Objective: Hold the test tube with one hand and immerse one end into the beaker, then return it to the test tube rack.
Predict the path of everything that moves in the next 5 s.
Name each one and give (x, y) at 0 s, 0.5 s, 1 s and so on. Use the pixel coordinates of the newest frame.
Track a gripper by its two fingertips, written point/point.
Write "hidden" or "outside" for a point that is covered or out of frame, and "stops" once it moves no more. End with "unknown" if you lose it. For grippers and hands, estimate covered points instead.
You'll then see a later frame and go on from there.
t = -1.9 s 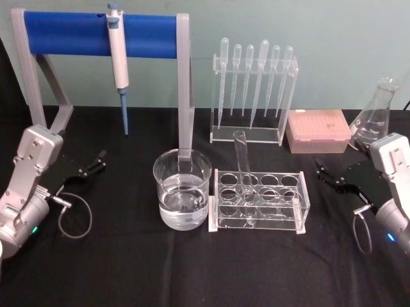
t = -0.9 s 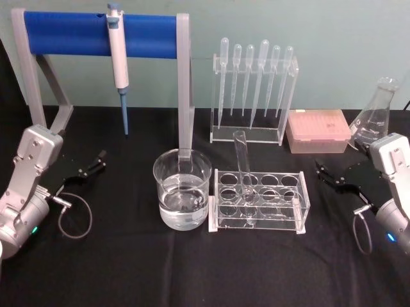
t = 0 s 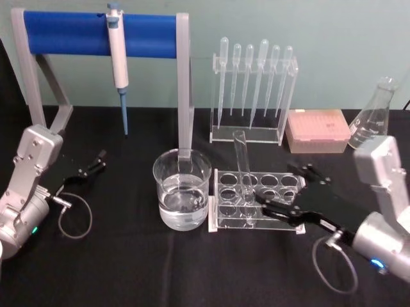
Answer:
glass test tube: (245, 178) (245, 178) (245, 178) (246, 178) (254, 154) (262, 131) stops
robot's right gripper: (260, 199)/(291, 170) (224, 180)/(254, 153) (220, 170)/(244, 151) (230, 161)/(239, 154) (240, 135)/(248, 130) (251, 111)/(260, 106) stops

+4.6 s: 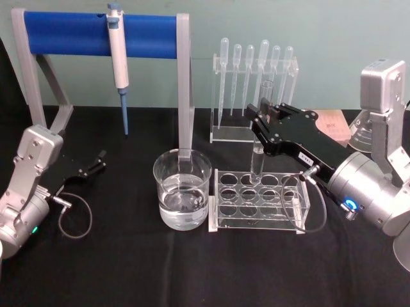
glass test tube: (261, 133) (261, 133) (261, 133) (261, 133) (254, 135) (218, 143) (182, 152) (183, 162) (184, 172) stops
robot's right gripper: (250, 113)/(259, 108) (250, 113)/(259, 108) (250, 113)/(259, 108) (250, 113)/(259, 108) (250, 113)/(259, 108) (198, 92)/(207, 86) (169, 132)/(177, 126) (171, 157)/(179, 152) stops

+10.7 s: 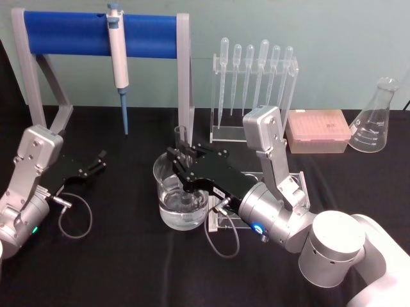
glass test tube: (184, 171) (184, 171) (184, 171) (184, 171) (184, 171) (184, 171) (184, 171) (184, 171) (184, 171) (184, 171) (189, 151)

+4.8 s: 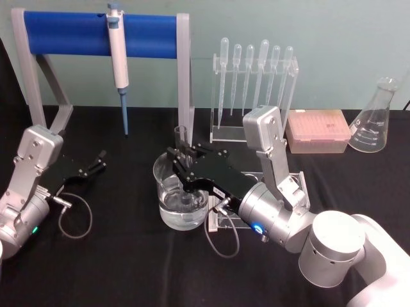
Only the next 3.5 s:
glass test tube: (184, 171) (200, 110) (255, 118) (260, 153) (253, 159) (248, 173) (245, 179) (245, 179)
robot's right gripper: (171, 155)/(179, 149) (177, 94)/(186, 88) (249, 97)/(259, 92) (251, 131)/(260, 127) (243, 140)/(251, 136) (233, 155)/(242, 150) (231, 171)/(247, 160) (287, 183)/(321, 166)

